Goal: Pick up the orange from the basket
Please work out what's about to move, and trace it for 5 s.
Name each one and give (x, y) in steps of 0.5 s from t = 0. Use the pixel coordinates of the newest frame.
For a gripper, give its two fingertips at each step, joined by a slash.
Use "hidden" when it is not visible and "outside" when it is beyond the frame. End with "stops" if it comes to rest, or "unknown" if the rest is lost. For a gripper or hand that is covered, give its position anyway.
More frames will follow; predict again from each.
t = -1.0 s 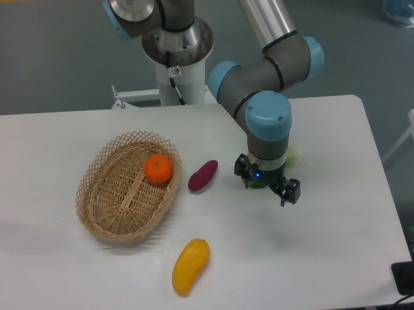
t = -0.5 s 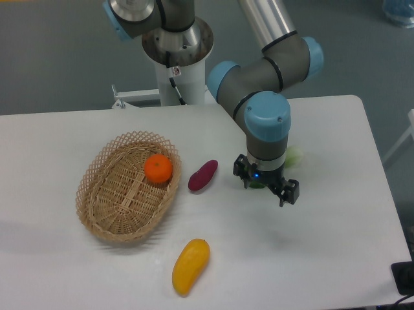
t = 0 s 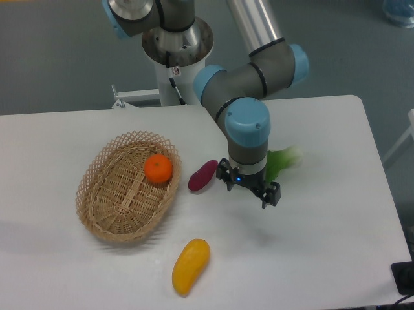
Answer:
orange: (158, 169) (158, 169) (158, 169) (158, 169) (158, 169) (158, 169) (158, 169) (165, 178) (172, 188) (199, 195) (224, 198)
gripper: (264, 204)/(232, 188) (230, 212)/(202, 193) (196, 207)/(175, 182) (174, 193)/(158, 165) (162, 180)/(150, 152) (161, 182)/(149, 154) (160, 180)/(150, 159) (157, 182)/(145, 162) (159, 197)/(143, 178) (209, 202)/(187, 187) (264, 201)/(239, 189)

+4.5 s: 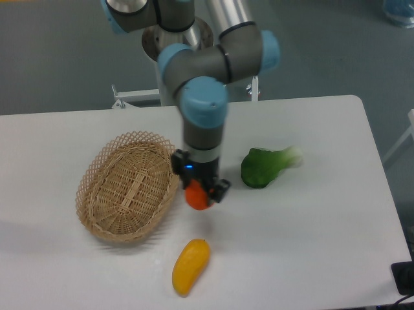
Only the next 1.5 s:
orange: (199, 195) (224, 198) (249, 201) (274, 204)
gripper: (209, 202)/(187, 187) (264, 201)/(239, 189) (280, 203)/(256, 190) (287, 210)/(262, 197)

